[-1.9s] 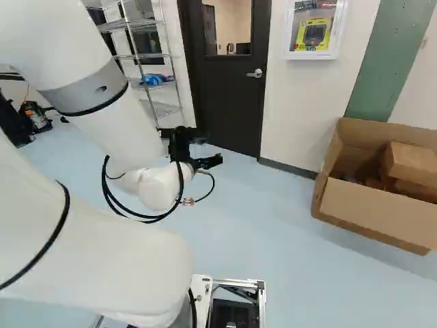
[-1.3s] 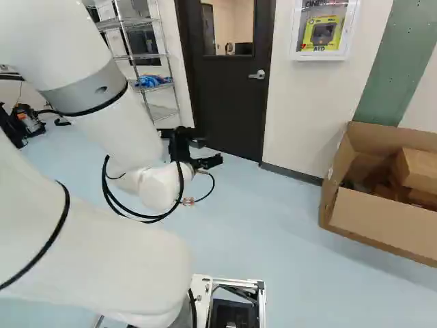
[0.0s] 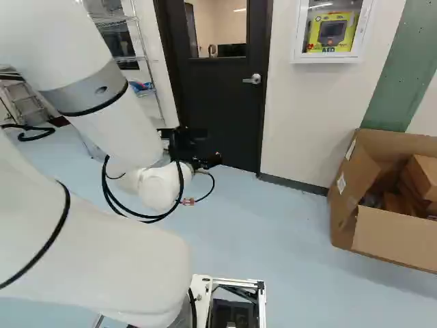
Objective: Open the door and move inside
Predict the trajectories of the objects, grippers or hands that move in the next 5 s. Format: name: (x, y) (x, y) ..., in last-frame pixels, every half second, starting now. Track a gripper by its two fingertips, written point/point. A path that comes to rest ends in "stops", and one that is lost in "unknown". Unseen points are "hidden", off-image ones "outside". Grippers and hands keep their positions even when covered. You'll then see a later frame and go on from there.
black door with window and lever handle: (216, 81) (198, 83) (183, 86) (175, 89) (174, 91) (174, 94) (173, 97) (172, 99) (171, 101) stops

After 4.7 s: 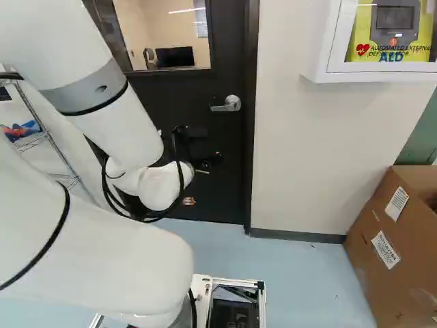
black robot gripper: (168, 135)/(218, 154) (169, 125)/(218, 144) (170, 114)/(218, 133) (170, 104)/(217, 123) (170, 95)/(217, 113) (170, 88)/(216, 105) (172, 85)/(216, 102) (173, 82)/(215, 98) (175, 83)/(215, 99) (177, 90)/(216, 106) (180, 98)/(216, 114)

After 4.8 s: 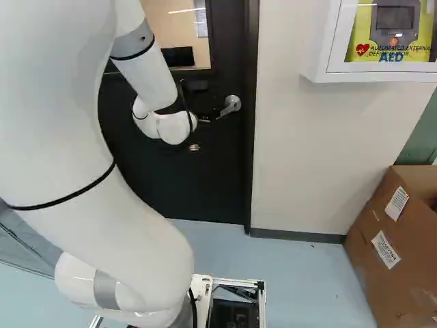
black robot gripper: (179, 95)/(216, 111) (181, 103)/(216, 119) (182, 107)/(217, 123) (180, 109)/(218, 125) (176, 101)/(217, 118) (173, 94)/(217, 111) (175, 86)/(219, 104) (180, 79)/(221, 96) (182, 84)/(222, 101) (184, 90)/(222, 106) (186, 97)/(222, 113)

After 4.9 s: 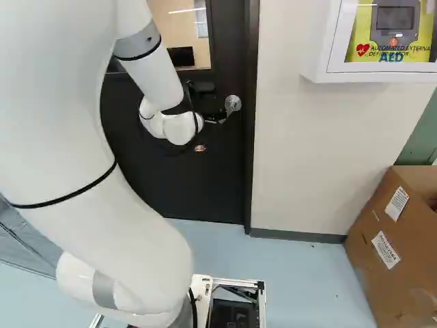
black robot gripper: (186, 96)/(222, 111) (188, 103)/(223, 120) (190, 106)/(224, 122) (198, 104)/(230, 124) (201, 103)/(231, 124) (204, 102)/(232, 123) (206, 102)/(232, 123) (202, 101)/(228, 120) (196, 100)/(223, 118) (185, 101)/(213, 115) (179, 100)/(206, 113)

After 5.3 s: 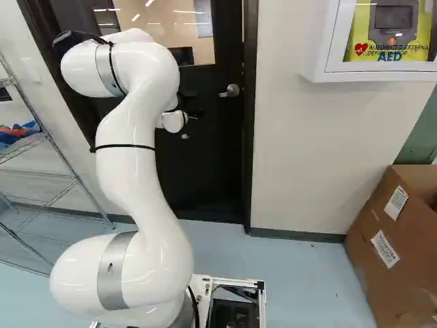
black robot gripper: (178, 99)/(203, 111) (176, 98)/(200, 110) (177, 98)/(202, 111) (177, 99)/(204, 112) (175, 101)/(204, 112) (173, 103)/(204, 113) (171, 106)/(204, 115) (171, 109)/(206, 117) (174, 111)/(212, 120) (179, 113)/(221, 125) (186, 113)/(231, 129)

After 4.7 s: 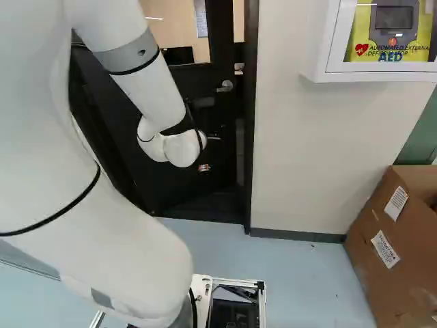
black door with window and lever handle: (168, 96) (168, 96) (168, 96) (169, 97) (170, 99) (171, 101) (172, 103) (178, 106) (185, 108) (189, 110) (190, 112)
black robot gripper: (182, 113)/(225, 126) (188, 113)/(235, 131) stops

